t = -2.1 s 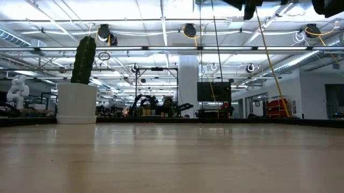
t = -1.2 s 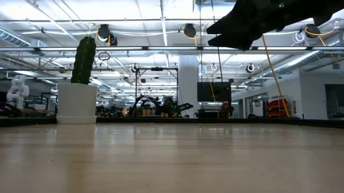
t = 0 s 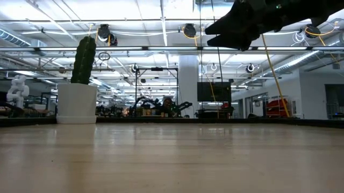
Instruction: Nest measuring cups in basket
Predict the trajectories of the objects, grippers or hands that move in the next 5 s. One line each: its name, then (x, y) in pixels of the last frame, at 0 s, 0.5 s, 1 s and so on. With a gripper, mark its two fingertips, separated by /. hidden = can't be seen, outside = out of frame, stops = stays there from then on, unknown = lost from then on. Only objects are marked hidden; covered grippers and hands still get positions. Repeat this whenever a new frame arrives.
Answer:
robot's right gripper: (204, 33)/(207, 43) (204, 34)/(207, 44) (204, 34)/(207, 44) (204, 33)/(207, 44) (204, 35)/(207, 46) (174, 32)/(177, 51) outside/(46, 20) outside (82, 61)/(86, 64) (203, 65)/(200, 67) (227, 52)/(223, 56)

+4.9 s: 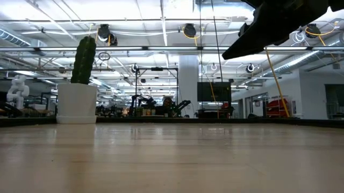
robot's right gripper: (227, 52)/(223, 57) (226, 51)/(222, 55) (227, 51)/(222, 55) (226, 49)/(221, 53) (225, 48)/(221, 52) (225, 47)/(220, 51) (227, 45)/(222, 50) (191, 0)/(186, 14) (160, 11)/(155, 24) outside/(159, 14) (166, 0)/(160, 15)

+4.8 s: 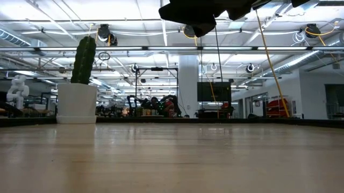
robot's right gripper: outside/(159, 14) outside/(159, 14) outside/(160, 14) outside/(160, 12) outside/(160, 12) outside/(160, 12) outside/(160, 12) (169, 1)/(161, 15) outside/(162, 10) outside/(162, 10) (208, 8)/(197, 21)

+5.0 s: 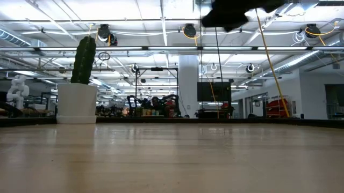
dark blue measuring cups: hidden hidden hidden hidden hidden hidden (243, 26) (226, 26) (207, 30) (168, 10) hidden
robot's left gripper: outside (100, 9)/(101, 8) outside outside outside outside outside outside (239, 22)/(246, 16) (200, 5)/(200, 4) outside
robot's right gripper: (208, 8)/(197, 21) outside outside outside outside outside outside outside (242, 2)/(242, 2) (229, 13)/(223, 19) outside/(208, 6)

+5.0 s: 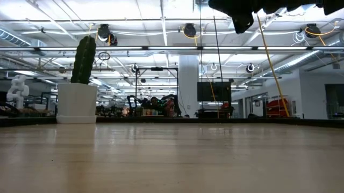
robot's right gripper: outside/(208, 6) outside outside outside outside outside outside outside outside outside/(228, 3) outside/(229, 3)

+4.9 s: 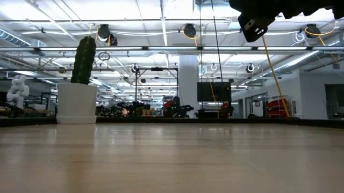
robot's right gripper: outside/(229, 3) outside outside outside outside outside outside outside/(144, 10) outside/(144, 10) outside/(144, 8) outside/(144, 7)

